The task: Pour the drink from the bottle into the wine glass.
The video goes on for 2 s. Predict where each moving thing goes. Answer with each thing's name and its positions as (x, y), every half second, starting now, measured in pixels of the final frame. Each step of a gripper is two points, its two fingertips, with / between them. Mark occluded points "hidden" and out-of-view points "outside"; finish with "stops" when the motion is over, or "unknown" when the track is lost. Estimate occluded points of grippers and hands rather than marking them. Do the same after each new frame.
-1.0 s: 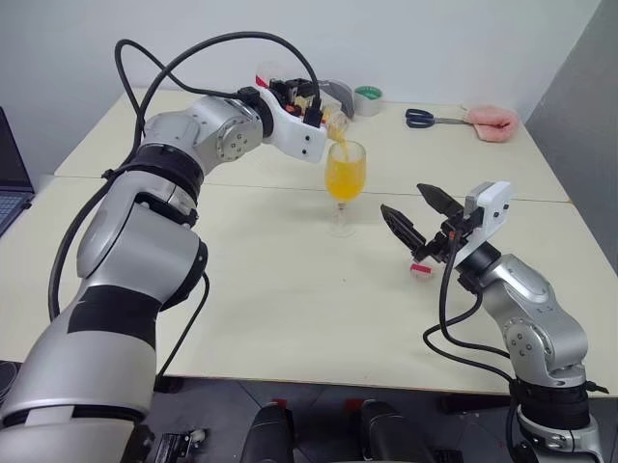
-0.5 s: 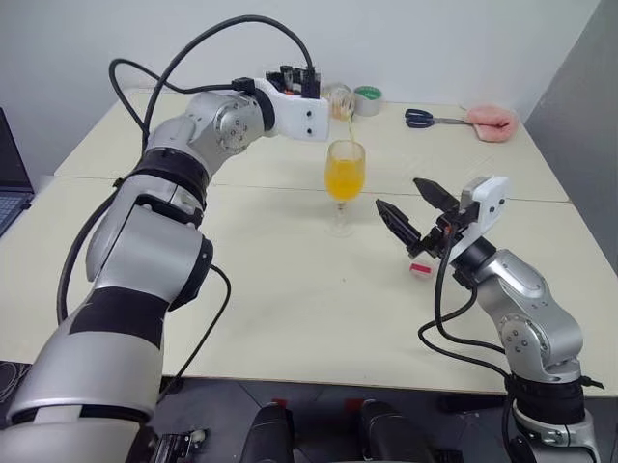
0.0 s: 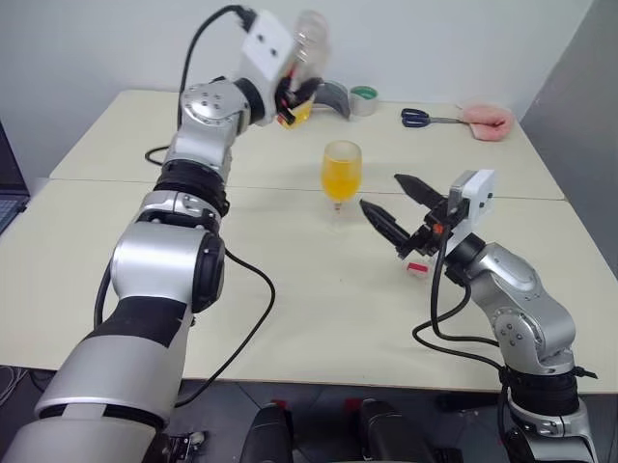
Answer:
clear plastic juice bottle: (303, 73) (183, 187) (197, 186) (208, 193) (211, 195)
left gripper: (288, 67)/(322, 79) (166, 181)/(198, 178) (181, 180)/(214, 178) (187, 184)/(226, 184) (191, 215)/(231, 219)
right gripper: (360, 200)/(394, 175) (348, 255)/(369, 214) (343, 250)/(365, 209) (342, 246)/(365, 207) (353, 258)/(377, 225)

